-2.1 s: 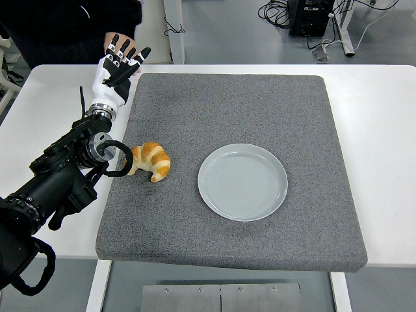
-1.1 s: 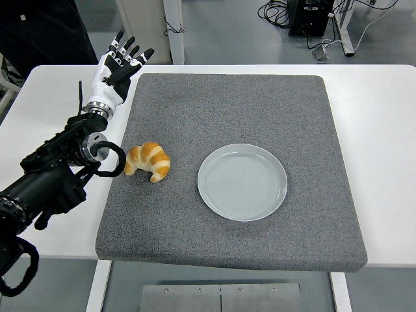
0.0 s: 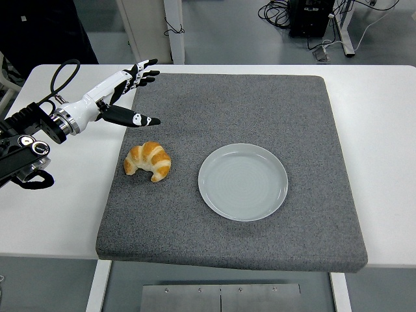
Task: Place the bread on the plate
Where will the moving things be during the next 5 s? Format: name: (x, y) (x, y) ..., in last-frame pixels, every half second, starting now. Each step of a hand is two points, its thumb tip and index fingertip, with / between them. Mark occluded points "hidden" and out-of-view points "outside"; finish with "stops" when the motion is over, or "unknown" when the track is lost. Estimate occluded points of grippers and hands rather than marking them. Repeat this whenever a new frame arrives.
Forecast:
croissant: (148, 161) (148, 161) (148, 161) (148, 161) (149, 160) (151, 157) (151, 152) (151, 143) (153, 100) (157, 70) (185, 55)
white and black robot hand: (159, 122)/(157, 61) (147, 145)/(159, 82) (144, 162)/(161, 102) (144, 169)/(164, 112) (147, 173)/(168, 118) (157, 170)/(177, 127) (159, 164)/(177, 139) (160, 155)/(174, 136) (163, 112)/(177, 93) (167, 83)/(183, 62) (195, 70)/(214, 49)

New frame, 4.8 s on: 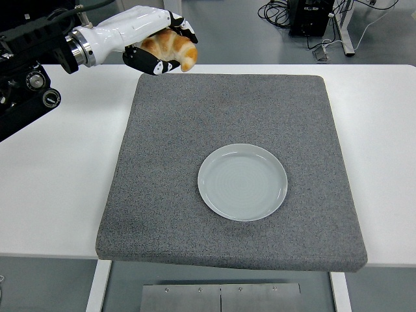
croissant: (168, 49) (207, 63) (261, 92) (261, 121) (255, 147) (245, 162) (243, 171) (243, 178) (243, 178) stops
white and black robot hand: (179, 64)/(197, 42) (217, 78)/(237, 58) (266, 106)/(292, 89) (266, 132)/(290, 118) (258, 155)/(281, 143) (248, 170)/(270, 158) (247, 179)/(268, 168) (248, 187)/(269, 175) (248, 189)/(276, 165) (245, 193)/(282, 150) (246, 173)/(273, 112)

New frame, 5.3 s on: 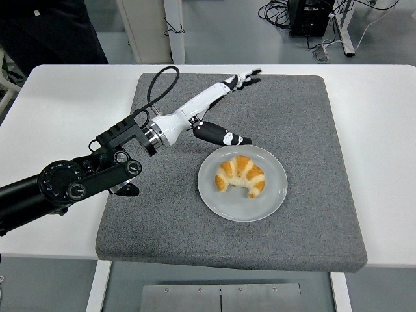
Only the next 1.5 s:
white and black robot hand: (251, 142)/(261, 70) (222, 98)/(204, 40) (177, 77)/(146, 44) (149, 71)/(118, 51)

